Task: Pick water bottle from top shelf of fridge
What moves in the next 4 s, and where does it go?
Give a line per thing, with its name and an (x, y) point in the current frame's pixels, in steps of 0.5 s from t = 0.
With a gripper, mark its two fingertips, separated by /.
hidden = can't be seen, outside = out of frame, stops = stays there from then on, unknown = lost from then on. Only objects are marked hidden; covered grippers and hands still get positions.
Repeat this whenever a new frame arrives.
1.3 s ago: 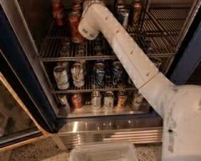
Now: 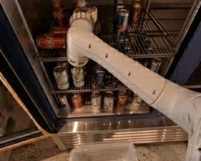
clear plastic water bottle: (89, 19) (86, 17) (84, 15) (83, 14) (84, 15) (85, 18) (86, 19) (86, 25) (83, 33)
red Coca-Cola can: (52, 42) (50, 44) (48, 48) (48, 49) (48, 49) (48, 49) (48, 49) hidden hidden
red Coca-Cola can: (63, 31) (63, 34) (63, 38) hidden hidden hidden hidden hidden hidden
robot gripper with pale yellow fingers: (80, 12)/(95, 10) (78, 10)/(93, 8) (77, 9)/(92, 8) (73, 4)/(89, 2) (74, 5)/(90, 3) (74, 7)/(91, 5) (75, 8)/(91, 6) (75, 15)/(92, 13) (71, 23)/(90, 21)

